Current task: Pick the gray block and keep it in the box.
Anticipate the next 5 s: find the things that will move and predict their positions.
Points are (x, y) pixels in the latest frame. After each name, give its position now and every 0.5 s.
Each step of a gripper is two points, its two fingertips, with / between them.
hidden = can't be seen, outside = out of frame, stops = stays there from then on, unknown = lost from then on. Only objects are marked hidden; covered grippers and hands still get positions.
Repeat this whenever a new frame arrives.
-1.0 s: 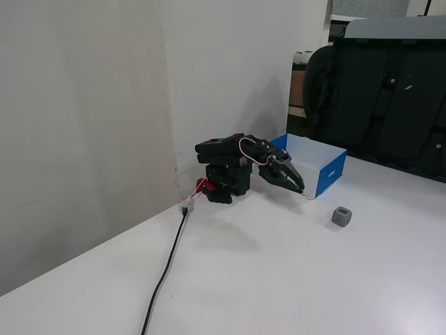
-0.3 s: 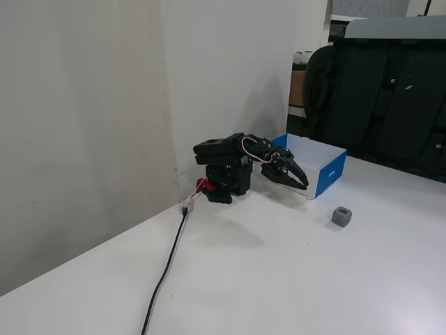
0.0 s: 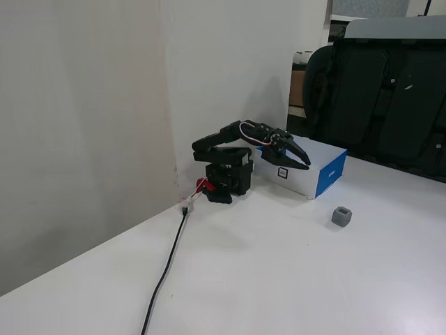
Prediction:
gray block: (341, 216) (341, 216) (341, 216) (341, 215) (341, 213) (339, 204) (321, 147) (307, 151) hidden hidden hidden
black robot gripper: (309, 169)/(310, 165) (317, 184)/(334, 178) (324, 196)/(345, 191) (328, 205)/(348, 204) (332, 211)/(351, 213) (330, 202)/(350, 204) (313, 149)/(326, 142) (301, 154)/(310, 145) (315, 156)/(319, 153) (319, 184)/(323, 181) (309, 187)/(312, 184)

